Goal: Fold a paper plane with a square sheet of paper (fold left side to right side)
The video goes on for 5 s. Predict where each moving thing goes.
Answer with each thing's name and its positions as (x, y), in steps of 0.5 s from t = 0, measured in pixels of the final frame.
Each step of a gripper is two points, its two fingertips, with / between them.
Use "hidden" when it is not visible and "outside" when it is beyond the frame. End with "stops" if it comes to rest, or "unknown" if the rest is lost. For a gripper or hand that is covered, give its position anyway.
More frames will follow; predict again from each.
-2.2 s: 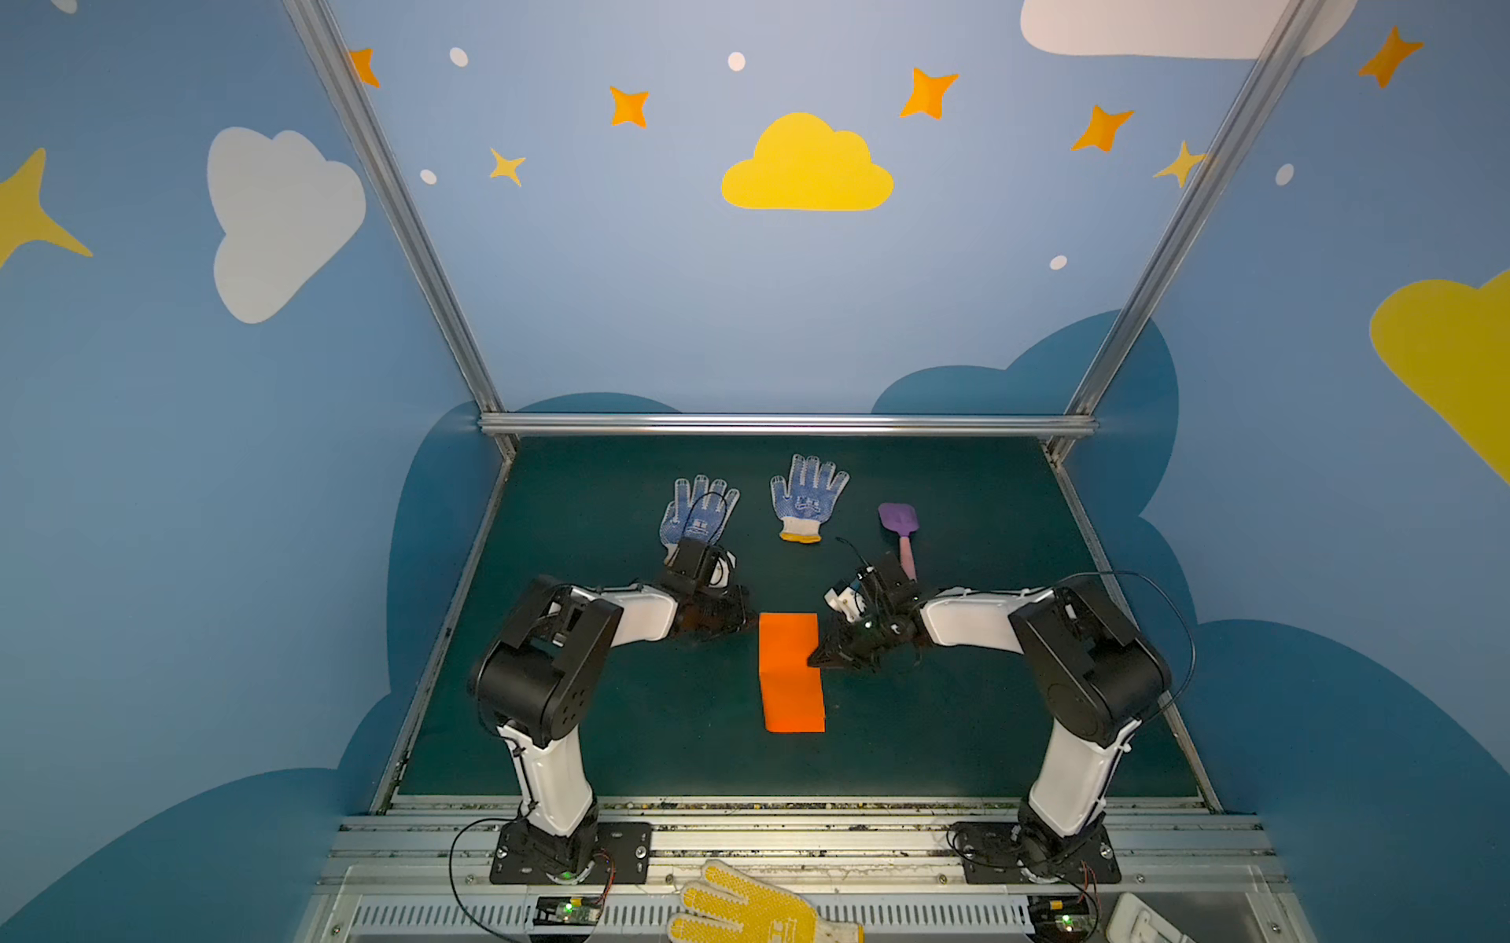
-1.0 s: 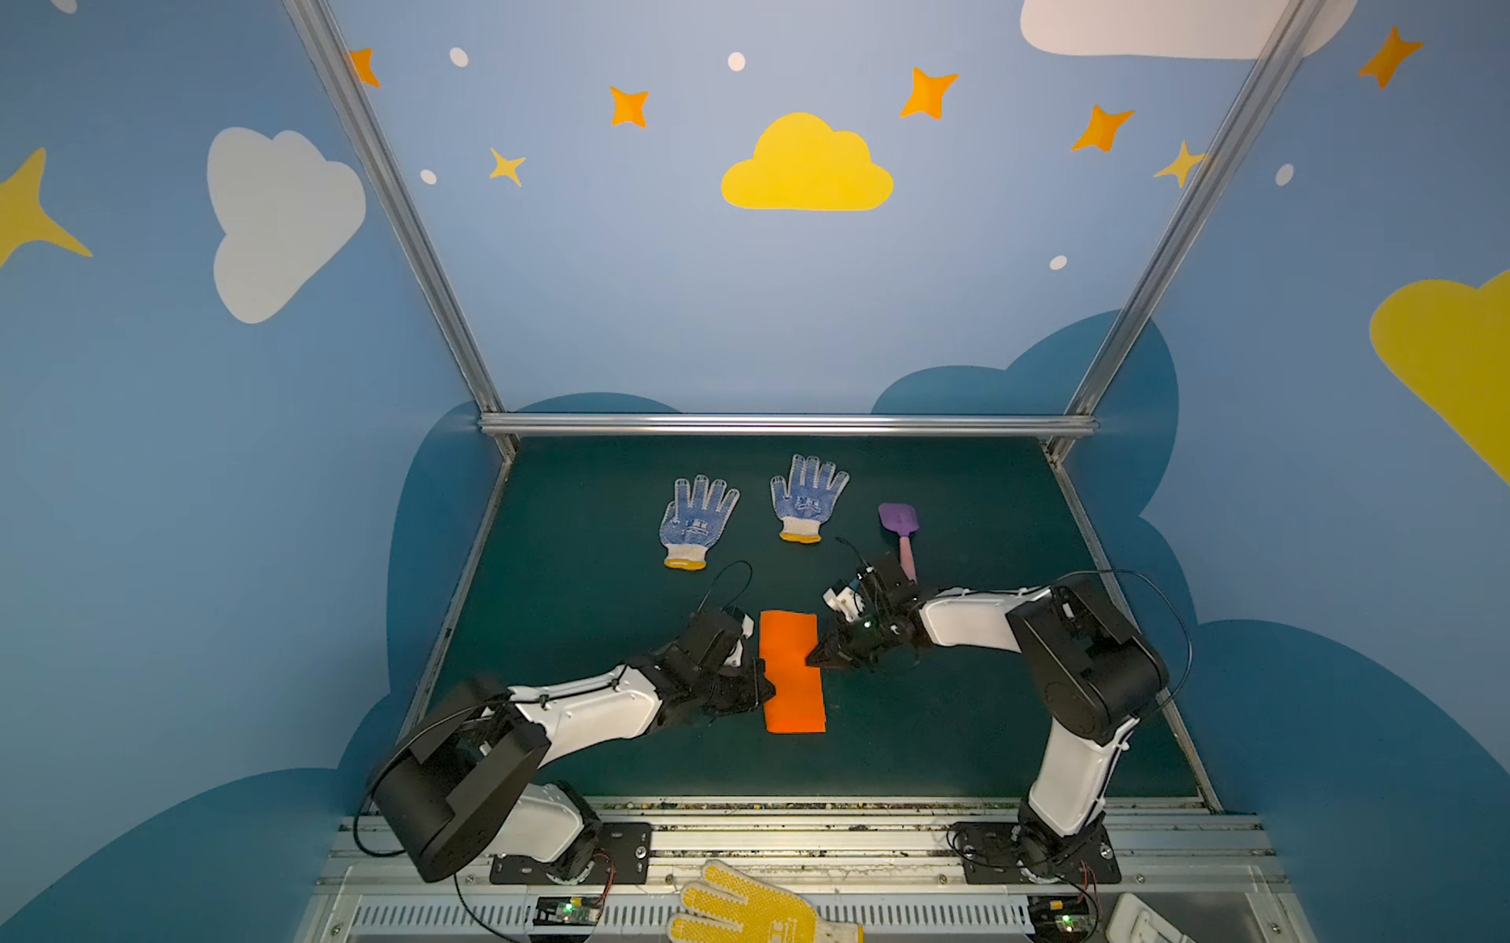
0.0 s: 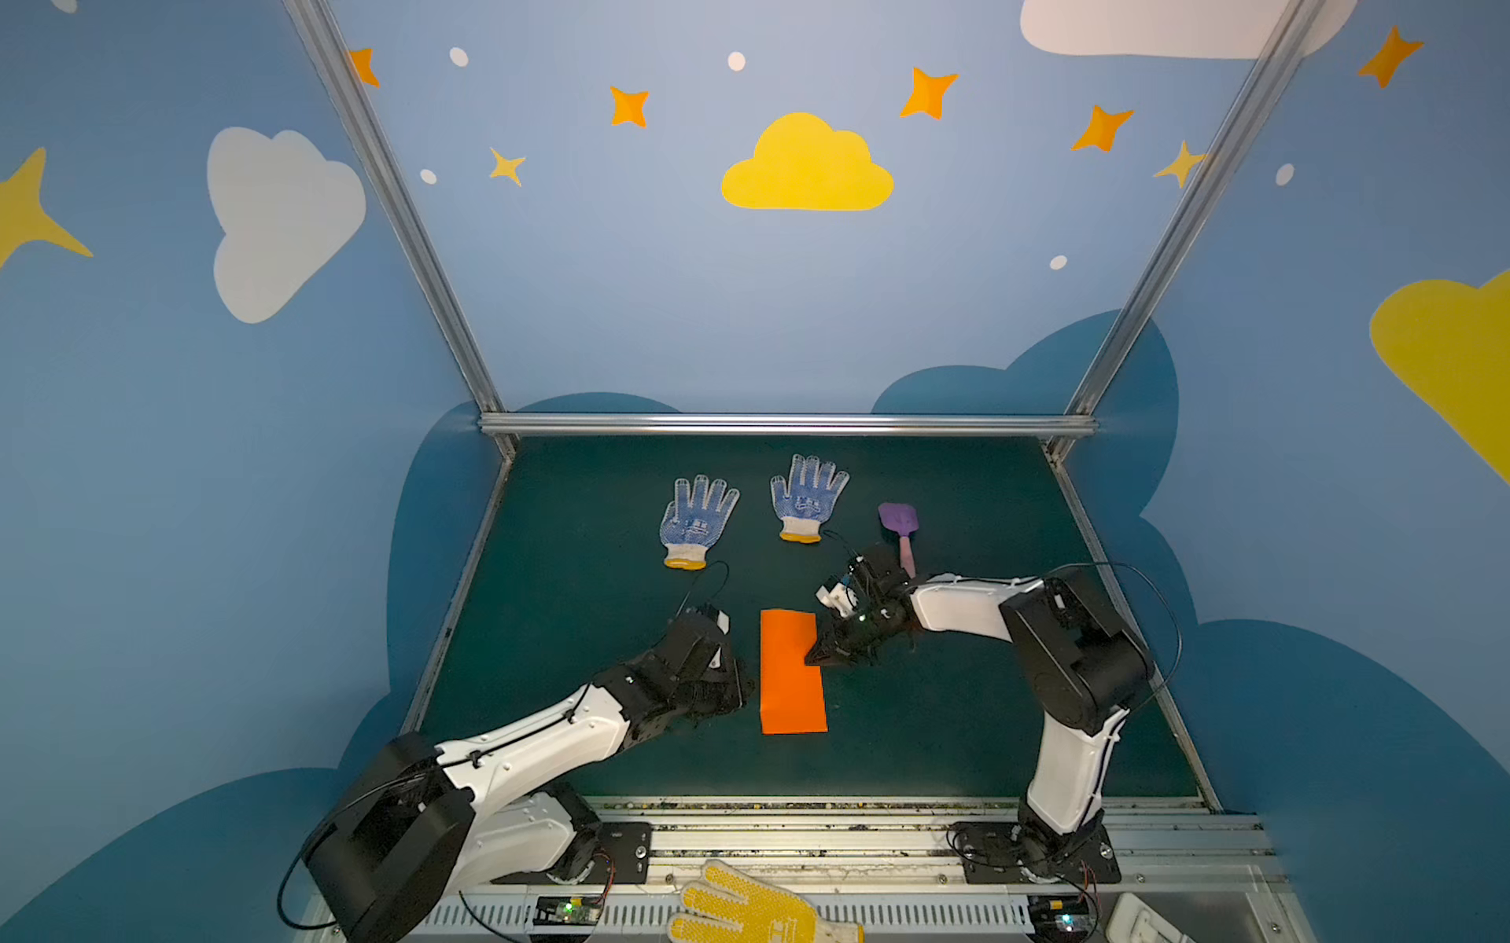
robot's left gripper: (755, 689)/(755, 689) (780, 638)/(780, 638) stops
robot's right gripper: (808, 664)/(808, 664) (810, 662)/(810, 662) (810, 662)/(810, 662) (810, 660)/(810, 660) (797, 636)/(797, 636) (761, 660)/(761, 660) (757, 659)/(757, 659) (760, 674)/(760, 674) (759, 709)/(759, 709) (783, 753)/(783, 753) (793, 722)/(793, 722)

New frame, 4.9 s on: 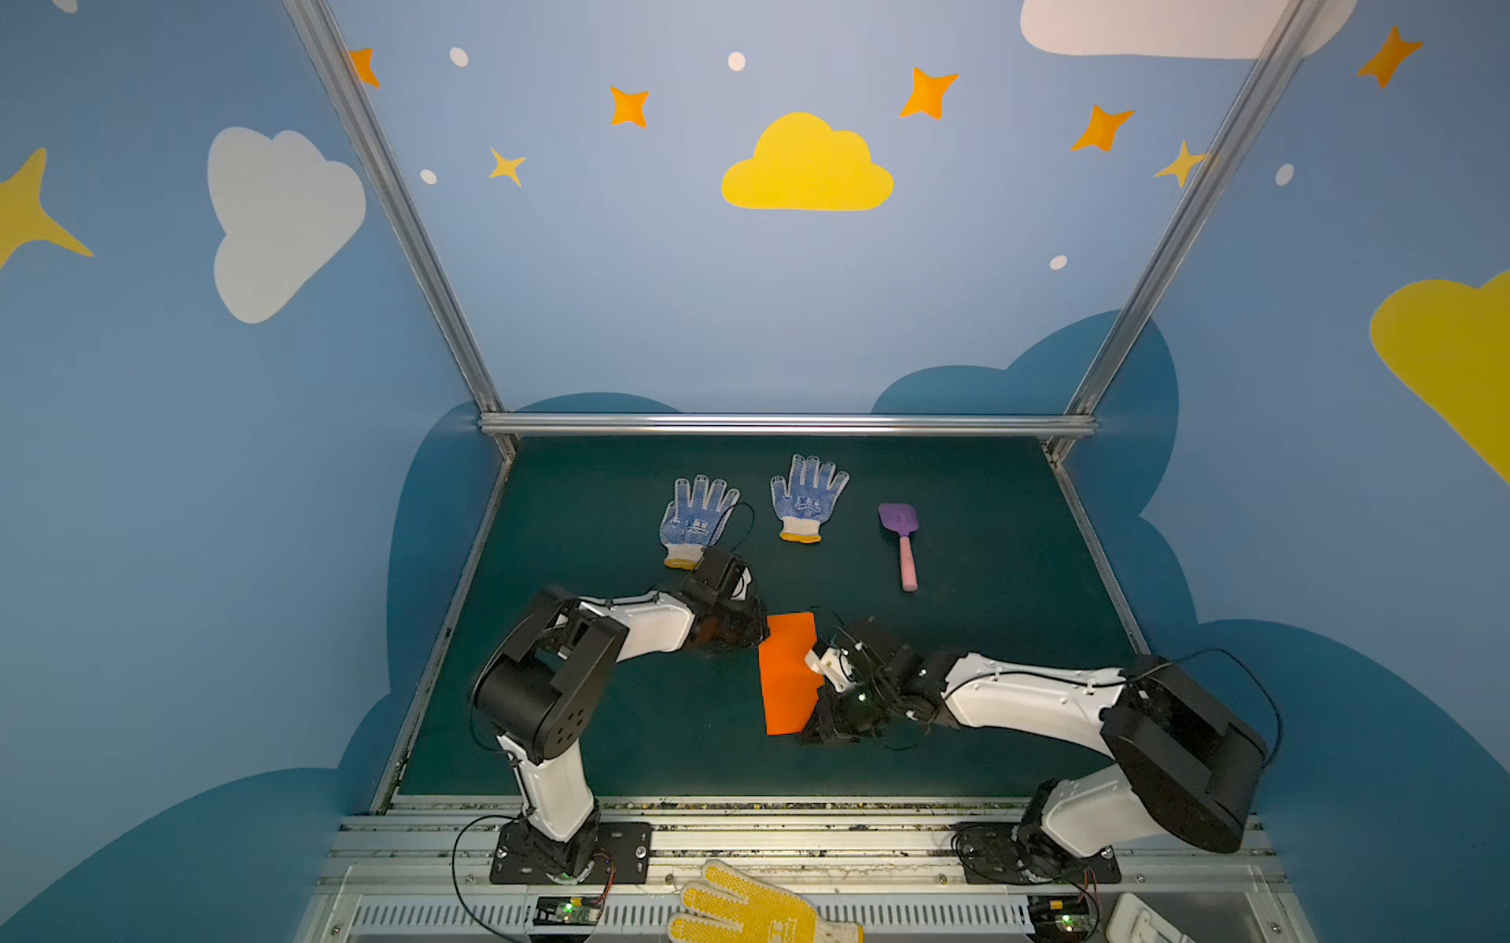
robot's left gripper: (769, 634)/(769, 634) (770, 634)/(770, 634) (769, 633)/(769, 633) (762, 601)/(762, 601) (756, 610)/(756, 610) (767, 663)/(767, 663) (765, 655)/(765, 654) (760, 627)/(760, 627) (744, 606)/(744, 606) (764, 633)/(764, 633) (769, 639)/(769, 639)
robot's right gripper: (802, 739)/(802, 739) (767, 705)/(767, 705) stops

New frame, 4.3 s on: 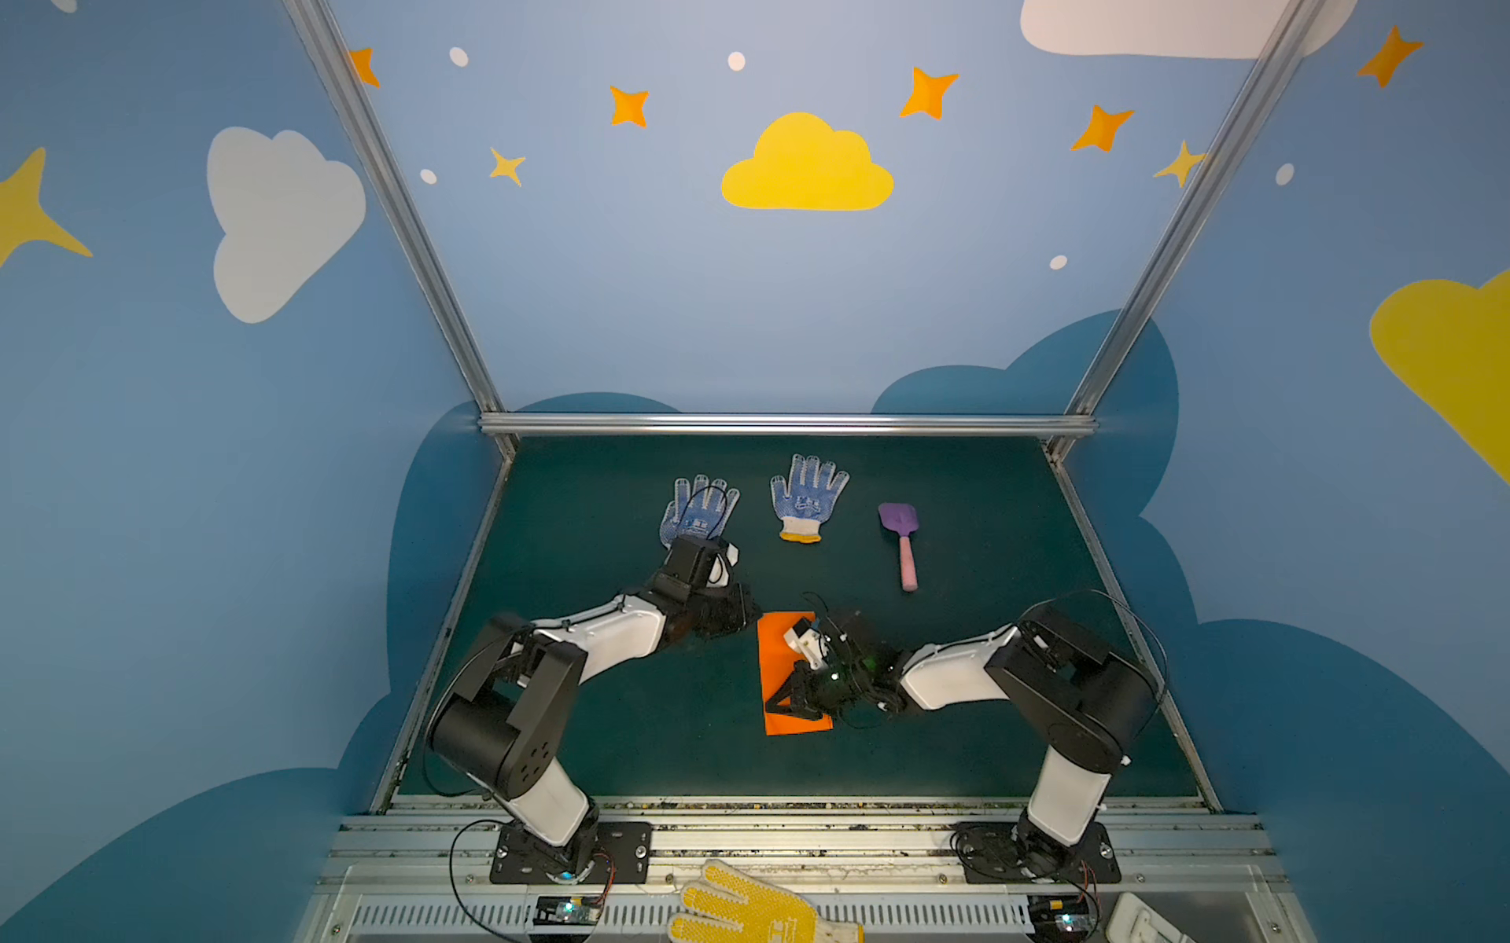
robot's right gripper: (769, 711)/(769, 711) (767, 708)/(767, 708) (766, 673)/(766, 673) (760, 679)/(760, 680) (761, 697)/(761, 697) (767, 718)/(767, 718) (773, 751)/(773, 751) (827, 715)/(840, 719) (832, 717)/(851, 725) (817, 718)/(835, 727) (806, 722)/(825, 732)

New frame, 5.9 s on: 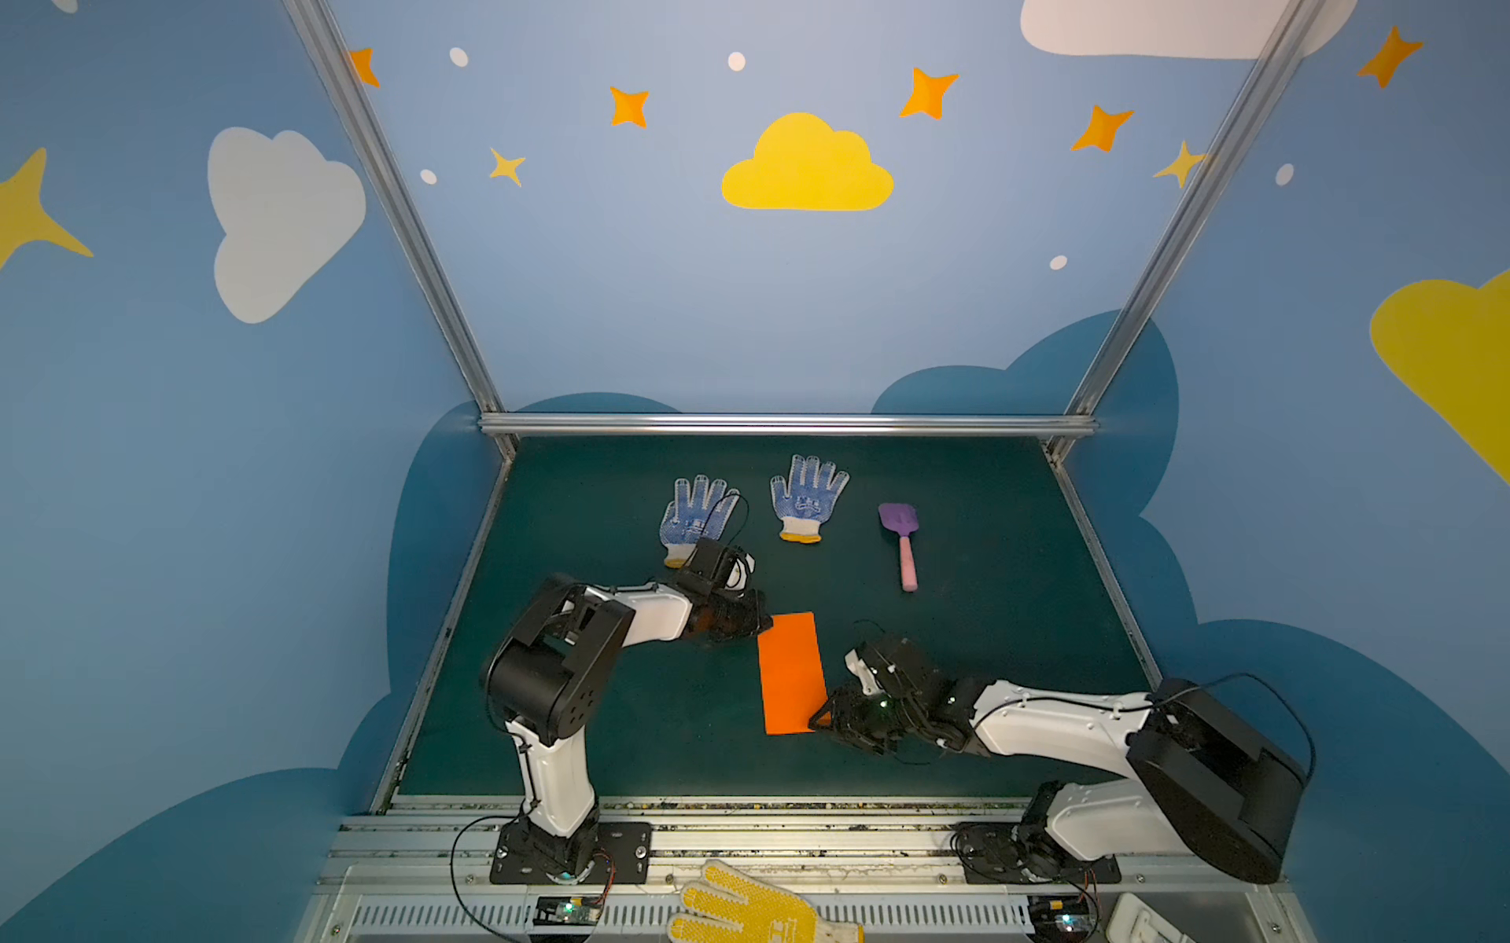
robot's right gripper: (811, 724)/(831, 735) (803, 716)/(821, 727) (811, 720)/(832, 732) (799, 709)/(820, 720) (803, 679)/(820, 687) (820, 712)/(838, 721) (808, 723)/(828, 733) (806, 716)/(826, 727) (813, 716)/(832, 729) (801, 705)/(820, 717) (798, 681)/(815, 690)

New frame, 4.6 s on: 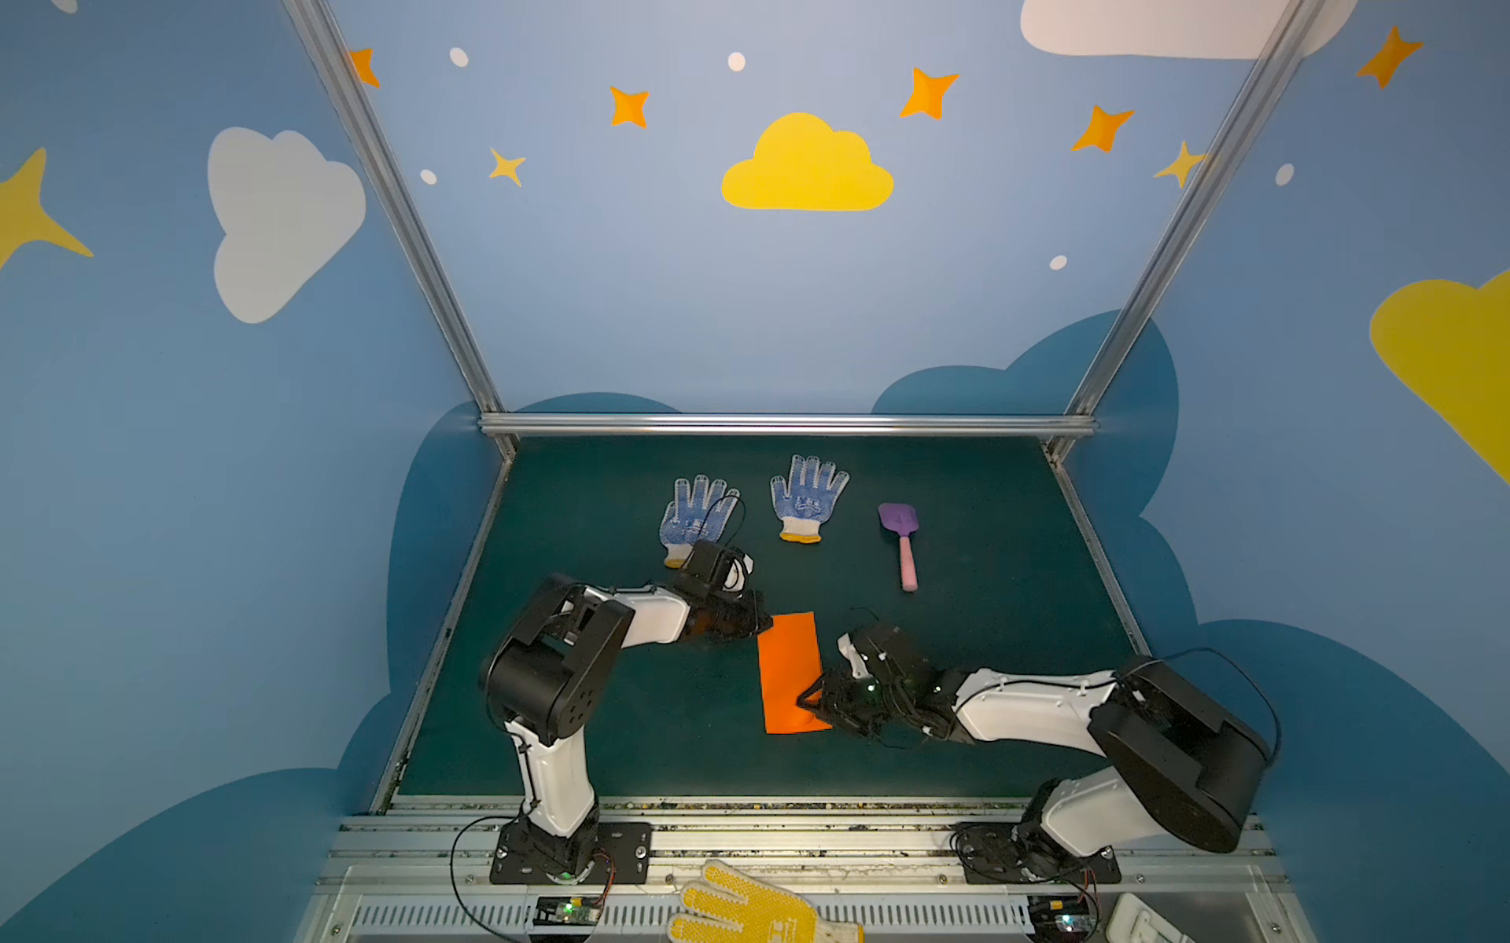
robot's left gripper: (771, 623)/(772, 623) (771, 623)/(772, 623) (771, 623)/(772, 623) (771, 623)/(771, 623) (771, 623)/(771, 623) (771, 623)/(772, 623) (772, 623)/(772, 623) (772, 624)/(772, 624) (766, 619)/(766, 619) (735, 625)/(735, 625) (749, 709)/(750, 709)
robot's right gripper: (801, 700)/(819, 712) (799, 682)/(815, 691) (810, 707)/(817, 710) (816, 718)/(821, 721) (817, 720)/(817, 720) (780, 692)/(780, 693) stops

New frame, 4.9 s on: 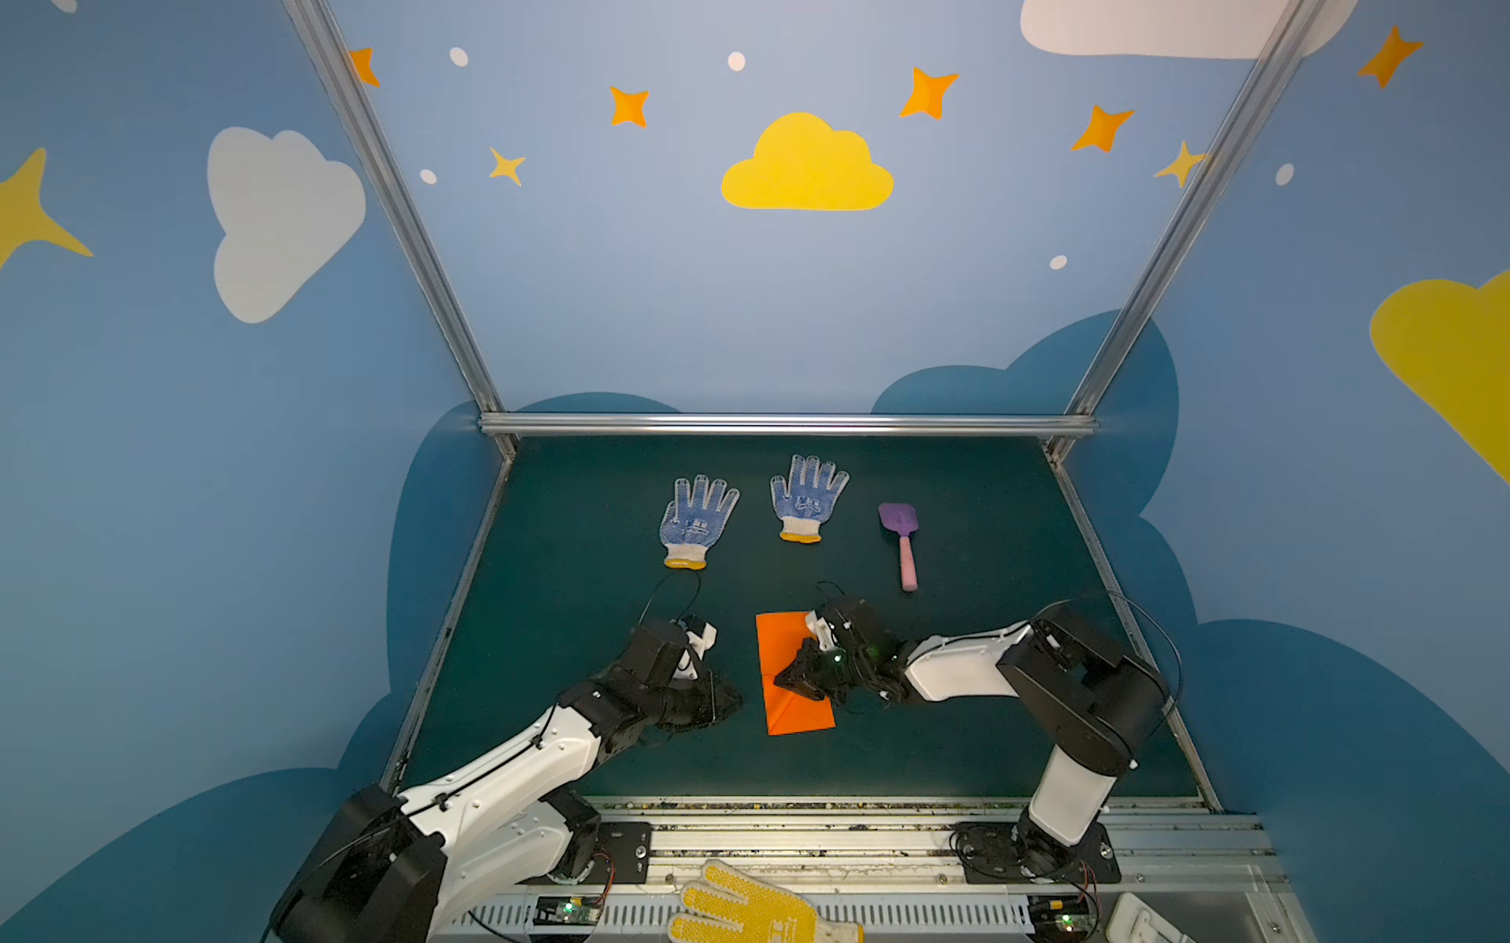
robot's left gripper: (744, 703)/(744, 703) (784, 708)/(784, 708) stops
robot's right gripper: (777, 682)/(777, 682) (777, 682)/(777, 682) (777, 682)/(777, 682) (778, 682)/(778, 682) (783, 672)/(783, 672) (781, 693)/(781, 694) (786, 709)/(786, 709) (795, 694)/(795, 694) (820, 672)/(820, 672) (842, 667)/(842, 668) (797, 681)/(797, 681)

